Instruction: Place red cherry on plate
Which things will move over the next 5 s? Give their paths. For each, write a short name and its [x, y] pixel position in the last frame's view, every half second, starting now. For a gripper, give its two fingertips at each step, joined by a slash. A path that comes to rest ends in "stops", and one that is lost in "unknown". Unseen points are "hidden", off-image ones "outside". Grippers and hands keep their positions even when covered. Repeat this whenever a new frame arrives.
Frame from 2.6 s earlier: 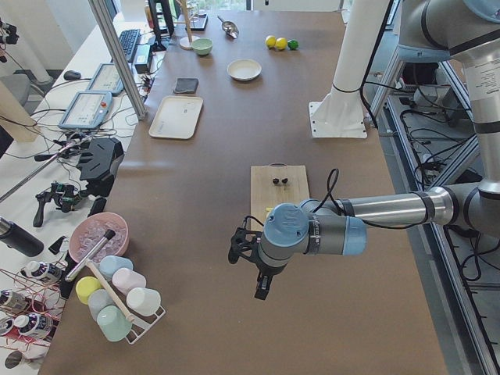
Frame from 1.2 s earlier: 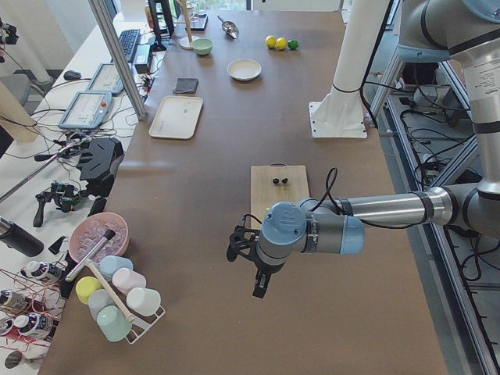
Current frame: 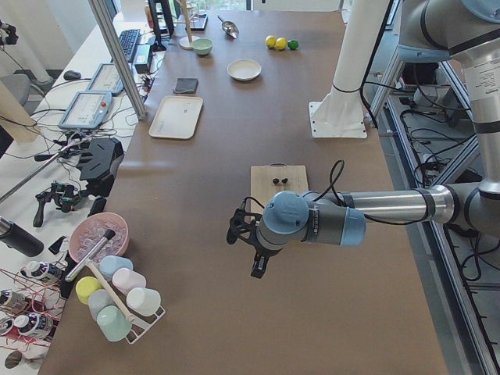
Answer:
cream round plate: [244, 70] [244, 70] [244, 70] [244, 70] [243, 71] [242, 74] [241, 78] [244, 88] [248, 100] [253, 113] [254, 115]
robot's left gripper: [256, 270]/[264, 241] [255, 247]/[262, 220] [254, 222]/[259, 197] [263, 207]/[264, 184] [266, 200]/[267, 178] [267, 197]/[267, 176] [269, 194]/[268, 174] [276, 191]/[274, 173] [278, 188]/[276, 174] stops
robot's right gripper: [265, 6]/[262, 0] [261, 16]/[258, 12] [255, 34]/[253, 30] [247, 52]/[246, 47] [245, 64]/[244, 59] [246, 67]/[245, 64] [244, 68]/[243, 67] [244, 81]/[244, 81] [251, 96]/[251, 96] [256, 105]/[256, 104] [258, 106]/[258, 106]

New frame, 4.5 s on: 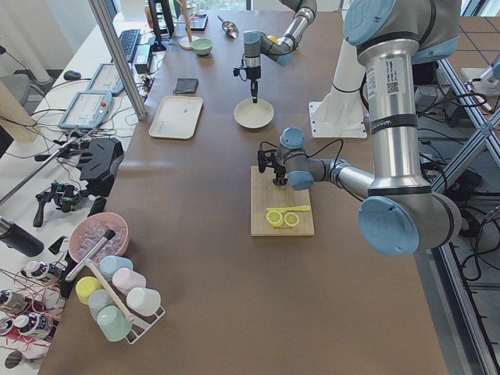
pair of dark red cherries: [280, 181] [280, 181] [280, 181] [275, 165] [270, 145] [265, 125] [263, 120] stops
robot's left gripper: [277, 185]/[276, 173] [277, 185]/[276, 176] [276, 184]/[276, 178] [275, 179]/[275, 177] [268, 151]/[267, 148] [260, 118]/[260, 116] [257, 117]/[257, 115] [259, 119]/[259, 116] [257, 119]/[255, 109] [236, 128]/[240, 114] [203, 182]/[217, 166]
robot's right gripper: [256, 105]/[256, 104] [258, 106]/[258, 106] [259, 107]/[259, 106] [256, 104]/[257, 99] [249, 83]/[250, 79] [244, 64]/[244, 59] [247, 54]/[247, 49] [249, 53]/[248, 48] [247, 48]/[246, 44] [245, 32]/[244, 27] [244, 16]/[243, 10]

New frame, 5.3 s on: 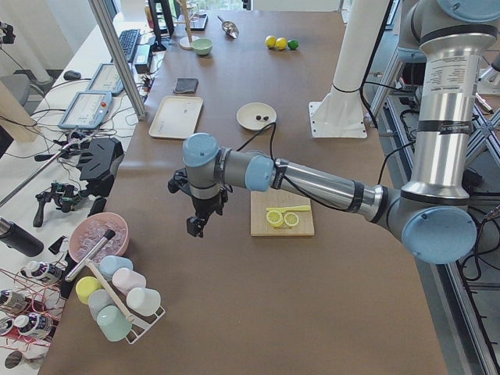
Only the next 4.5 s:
robot's left gripper: [202, 235]/[220, 215] [219, 262]/[236, 239] [223, 268]/[238, 242] [220, 271]/[235, 244] [222, 273]/[237, 245] [221, 269]/[236, 242] [223, 268]/[238, 242] [225, 269]/[240, 242] [228, 270]/[242, 243] [228, 271]/[242, 244]
robot's right gripper: [246, 11]/[245, 4] [252, 7]/[251, 1] [254, 6]/outside stops

